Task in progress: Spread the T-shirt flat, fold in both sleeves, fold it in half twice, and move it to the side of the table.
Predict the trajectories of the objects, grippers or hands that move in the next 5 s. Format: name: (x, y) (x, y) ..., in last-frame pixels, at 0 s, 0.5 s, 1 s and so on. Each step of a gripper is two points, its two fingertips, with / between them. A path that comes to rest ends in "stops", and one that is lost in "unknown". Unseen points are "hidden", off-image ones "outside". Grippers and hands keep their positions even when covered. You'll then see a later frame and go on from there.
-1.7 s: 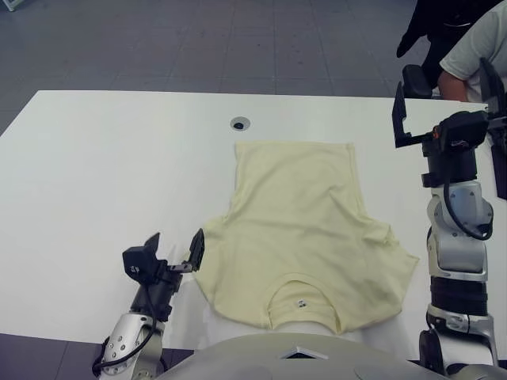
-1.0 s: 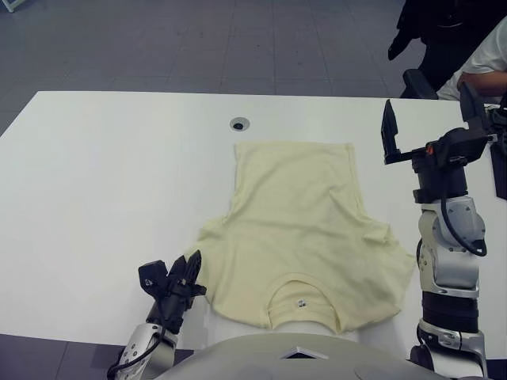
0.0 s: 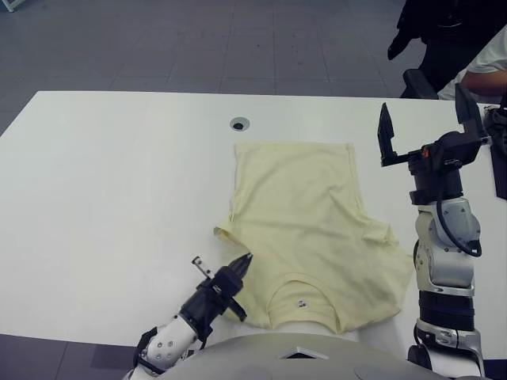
left gripper: (250, 253)/(253, 255) (269, 262)/(273, 267) (252, 237)/(267, 250) (225, 202)/(255, 227) (204, 175)/(246, 209) (207, 178)/(246, 212) (209, 181)/(248, 215) (204, 181)/(242, 215) (206, 210)/(226, 247) (231, 270)/(224, 302) (232, 284)/(227, 302)
right gripper: (384, 102)/(457, 83) (366, 140)/(424, 118) (376, 182)/(416, 164) (393, 226)/(415, 213) (406, 259)/(413, 251) (405, 246)/(409, 243) (357, 259)/(362, 256) (350, 253)/(356, 241) (379, 243)/(397, 213) (384, 276)/(388, 241) (380, 288)/(380, 262)

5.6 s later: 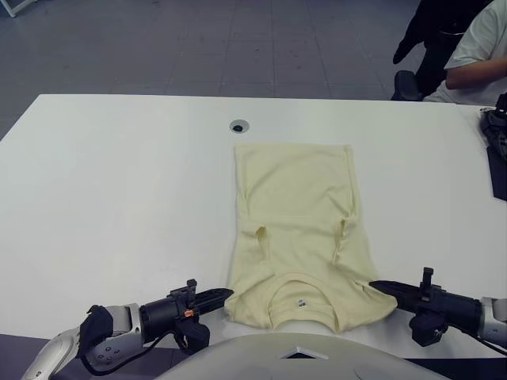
pale yellow T-shirt: (299, 238) (295, 239) (291, 239) (287, 240) (288, 225) (288, 221) (289, 221) (317, 244) (287, 252) (263, 242) (259, 241)
left gripper: (234, 291)/(232, 298) (225, 269)/(224, 275) (217, 246)/(216, 252) (208, 223)/(208, 230) (224, 180)/(224, 187) (204, 148)/(214, 156) (185, 126)/(215, 146) (190, 123)/(229, 154) (197, 131)/(235, 163) (196, 132)/(233, 165) (209, 192)/(232, 236)
right gripper: (370, 286)/(369, 283) (369, 262)/(368, 258) (368, 238)/(367, 233) (368, 215)/(366, 208) (347, 184)/(346, 179) (366, 164)/(380, 155) (318, 200)/(330, 166) (345, 247)/(340, 204) (306, 269)/(298, 225) (260, 242)/(267, 196) (298, 242)/(307, 196)

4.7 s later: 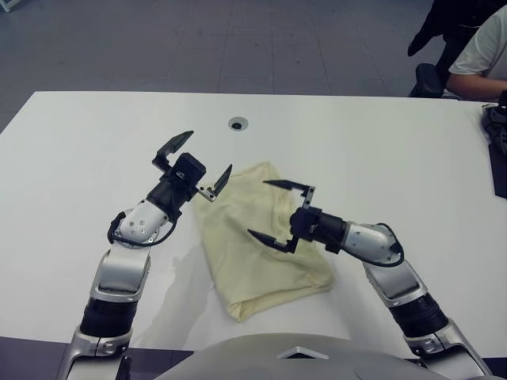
pale yellow T-shirt: (259, 241) (258, 241) (258, 241) (258, 241) (260, 246) (269, 272) (270, 264) (266, 243) (265, 239) (292, 221) (371, 220)
left gripper: (194, 131)/(232, 164) (219, 234)/(231, 283) (225, 287)/(225, 329) (231, 294)/(231, 316) (234, 303)/(233, 309) (221, 332)/(220, 338) (214, 275)/(214, 280) (221, 215)/(222, 220) (200, 149)/(216, 159) (168, 122)/(213, 142) (173, 124)/(224, 144)
right gripper: (247, 230)/(262, 181) (332, 251)/(337, 207) (347, 282)/(340, 245) (332, 286)/(327, 265) (322, 294)/(319, 286) (341, 319)/(341, 310) (322, 259)/(322, 252) (306, 215)/(308, 208) (270, 207)/(280, 183) (270, 207)/(289, 183) (354, 142)/(400, 127)

